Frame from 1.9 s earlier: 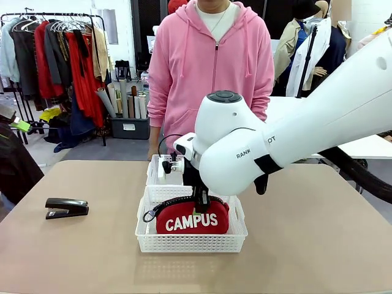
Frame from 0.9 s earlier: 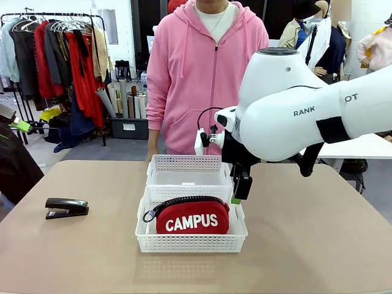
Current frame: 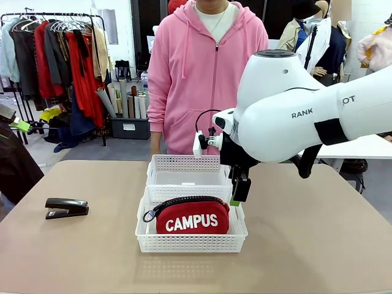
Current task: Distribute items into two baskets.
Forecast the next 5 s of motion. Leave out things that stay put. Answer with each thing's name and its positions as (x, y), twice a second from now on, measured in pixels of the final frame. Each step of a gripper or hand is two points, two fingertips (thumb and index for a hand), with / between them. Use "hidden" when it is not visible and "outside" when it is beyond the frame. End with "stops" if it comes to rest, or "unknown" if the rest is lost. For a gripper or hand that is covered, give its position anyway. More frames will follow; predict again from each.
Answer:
hand on the left: (160, 168)/(156, 176) (160, 169)/(156, 176) (160, 169)/(156, 176) (160, 169)/(156, 176) (160, 169)/(156, 176) (170, 158)/(165, 165) (139, 128)/(133, 132) (118, 153)/(92, 160) (113, 164)/(81, 174) (112, 165)/(80, 175) (110, 167)/(79, 177)
hand on the right: outside (239, 171)/(243, 178) (239, 171)/(243, 178) (239, 171)/(243, 178) (239, 171)/(243, 178) (238, 171)/(242, 179) (236, 171)/(240, 178) (233, 169)/(237, 177) (226, 168)/(230, 175) stops
robot's right gripper: (233, 179)/(233, 204) (239, 176)/(238, 200) (297, 160)/(286, 173) (339, 152)/(323, 152) (370, 160)/(357, 154) (387, 164)/(376, 159) (379, 151)/(374, 149) (381, 149)/(376, 146) stops

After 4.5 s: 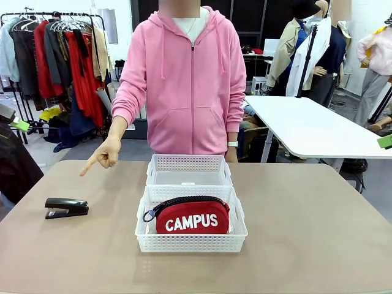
hand on the left: (112, 165)/(80, 175) (110, 167)/(79, 177) (110, 167)/(79, 177) (111, 167)/(81, 177) (113, 167)/(83, 177) (115, 167)/(86, 178) (116, 169)/(88, 179) (116, 170)/(88, 181) (119, 170)/(92, 180) (128, 164)/(107, 171) (145, 154)/(138, 154)
robot's left gripper: (26, 128)/(10, 133) (27, 128)/(11, 133) (59, 139)/(45, 136) (61, 150)/(52, 140) (59, 167)/(59, 153) (59, 179)/(65, 161) (59, 190)/(67, 172) (61, 197)/(68, 180) (65, 205)/(71, 188) (68, 211)/(73, 194) (69, 215)/(74, 198)

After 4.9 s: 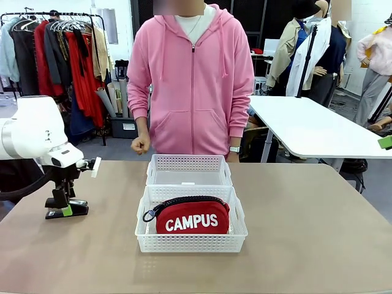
black stapler: (67, 208) (67, 208) (67, 208) (66, 207) (65, 207) (53, 183) (45, 162) (38, 143) (36, 139) stops
hand on the left: (145, 151)/(137, 149) (148, 165)/(143, 170) (162, 167)/(157, 174) (167, 167)/(163, 175) (168, 168)/(164, 176) (167, 169)/(163, 176) (167, 169)/(162, 176) (166, 169)/(162, 176) (166, 169)/(161, 176) (165, 169)/(161, 176) (185, 151)/(178, 162)
hand on the right: (225, 170)/(229, 178) (225, 171)/(229, 179) (237, 171)/(241, 179) (239, 171)/(243, 179) (238, 171)/(241, 178) (238, 171)/(241, 178) (237, 171)/(241, 178) stops
robot's left gripper: (68, 214)/(73, 197) (70, 217)/(75, 200) (70, 216)/(73, 205) (71, 214)/(73, 208) (70, 214)/(72, 208) (58, 194)/(60, 188) (42, 154)/(43, 149) (43, 147)/(43, 142) stops

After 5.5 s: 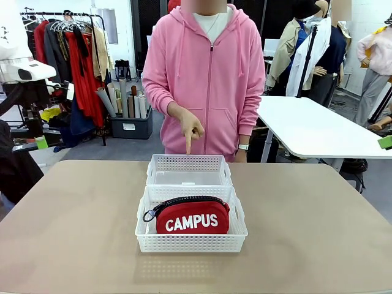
black stapler: (36, 139) (36, 139) (37, 139) (61, 138) (92, 134) (120, 132) (144, 143) (157, 143) (171, 144) (178, 153) (184, 165)
hand on the left: (200, 136)/(188, 154) (197, 136)/(186, 154) (194, 137)/(184, 155) (194, 137)/(184, 156) (196, 136)/(186, 154) (200, 137)/(189, 154) (202, 137)/(190, 154) (203, 137)/(192, 155) (204, 137)/(194, 155) (204, 137)/(195, 155) (174, 155)/(168, 165)
robot's left gripper: (43, 147)/(43, 143) (43, 147)/(43, 143) (44, 147)/(44, 143) (67, 146)/(67, 141) (100, 141)/(100, 137) (127, 139)/(128, 136) (148, 149)/(148, 145) (162, 151)/(162, 146) (175, 149)/(175, 144) (183, 159)/(183, 154) (188, 170)/(188, 164)

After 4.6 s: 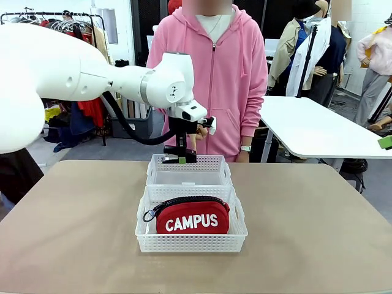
black stapler: (179, 155) (185, 167) (184, 172) (184, 173) (183, 175) (183, 178) stops
hand on the left: (204, 137)/(195, 155) (167, 159)/(162, 167) (164, 167)/(159, 175) stops
robot's left gripper: (184, 162)/(184, 156) (189, 172)/(189, 167) (188, 180)/(189, 174) (188, 179)/(188, 174) (187, 181)/(188, 175) (187, 181)/(188, 171) (185, 178)/(186, 165) (182, 167)/(182, 155) stops

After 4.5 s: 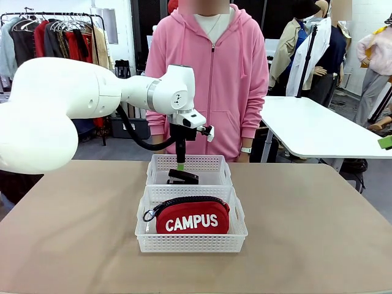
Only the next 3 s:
robot's left gripper: (182, 168)/(182, 156) (182, 168)/(182, 156) (177, 161)/(176, 149) (152, 140)/(150, 131) (110, 130)/(105, 124) (79, 130)/(73, 127) (57, 125)/(52, 124)

